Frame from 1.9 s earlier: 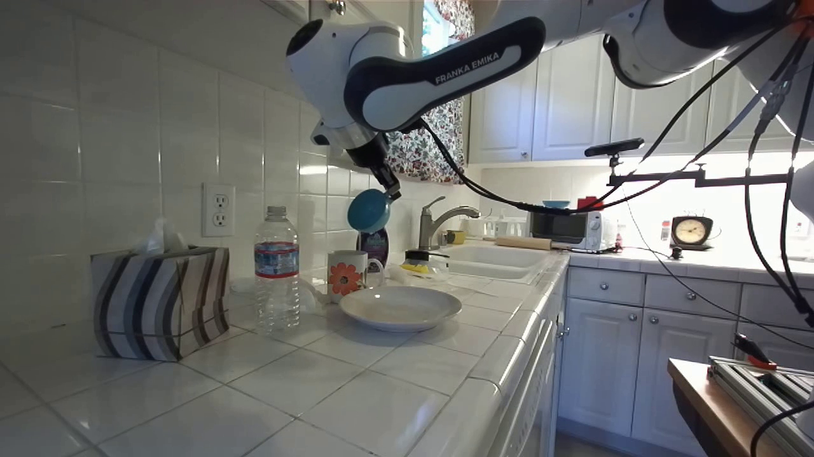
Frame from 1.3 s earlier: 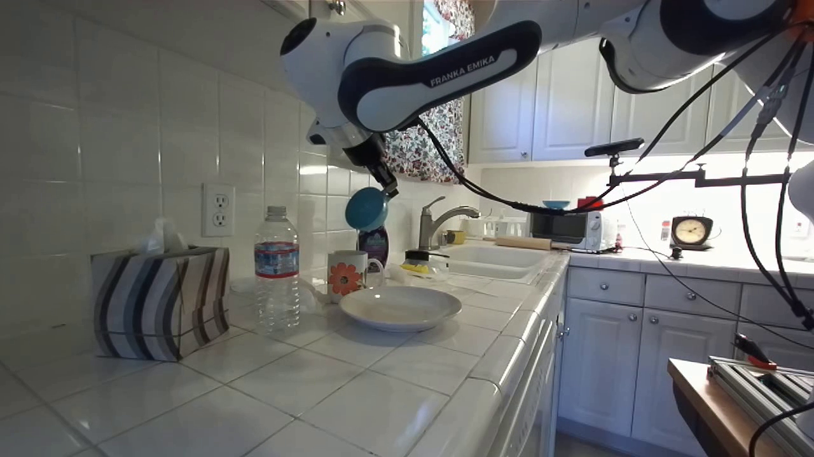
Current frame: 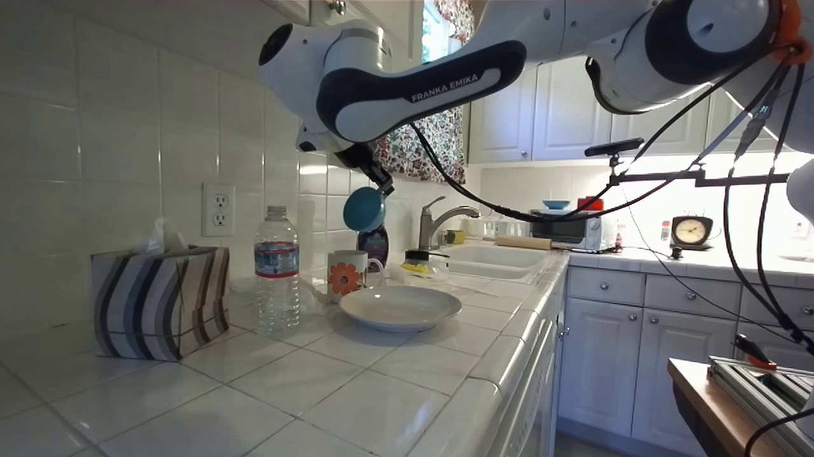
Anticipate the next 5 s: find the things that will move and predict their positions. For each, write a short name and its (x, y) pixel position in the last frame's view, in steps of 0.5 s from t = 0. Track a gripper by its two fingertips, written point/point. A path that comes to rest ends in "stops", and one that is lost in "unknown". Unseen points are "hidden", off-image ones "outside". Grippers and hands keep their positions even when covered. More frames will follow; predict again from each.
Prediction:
gripper: (387, 187)/(389, 190) (383, 189)/(386, 191) (383, 189)/(386, 191) (382, 186)/(385, 188) (378, 185)/(382, 187) (377, 187)/(381, 189) (376, 185)/(380, 187) (375, 181)/(379, 183) (375, 181)/(379, 183) (375, 179)/(379, 181) (371, 176)/(374, 178)

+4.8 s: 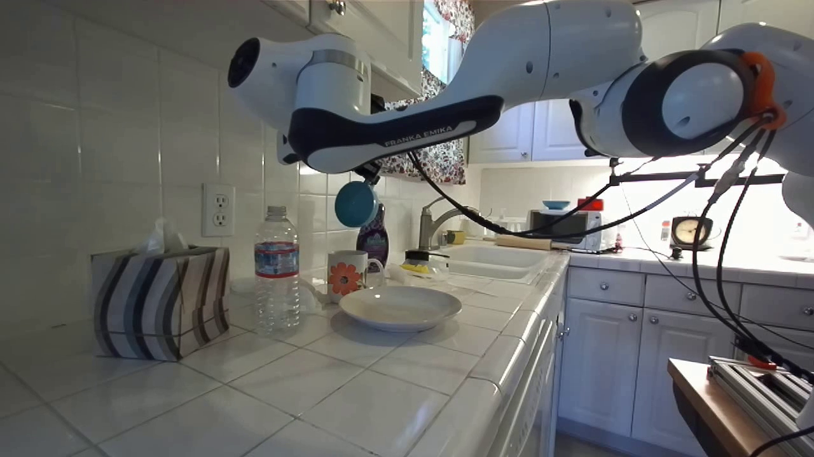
blue bowl: (356, 204) (351, 208) (347, 211) (344, 216) (343, 222) (343, 228) (340, 234) (341, 240) (338, 245) (332, 249) (325, 257)
gripper: (372, 176)/(376, 178) (371, 182)/(374, 185) (371, 192)/(373, 195) (370, 203)/(371, 206) (372, 214)/(372, 217) (372, 221)/(372, 224) (368, 229)/(368, 232) (370, 236)/(369, 239) (366, 245)/(364, 247) (356, 251)/(354, 253) (346, 263)/(343, 265)

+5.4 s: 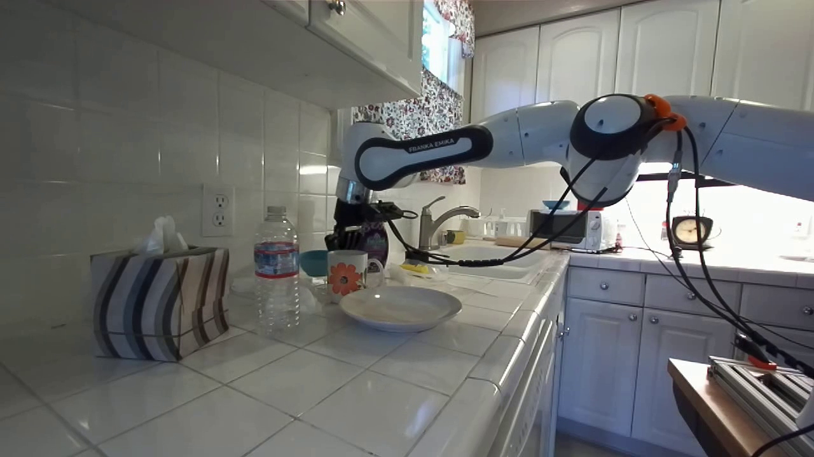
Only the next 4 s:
gripper: (342, 271)/(339, 272) (339, 280)/(336, 281) (352, 273)/(338, 276) (365, 259)/(342, 264) (378, 259)/(356, 266) (396, 258)/(372, 267) (417, 251)/(390, 261) (419, 234)/(391, 244) (406, 225)/(382, 227)

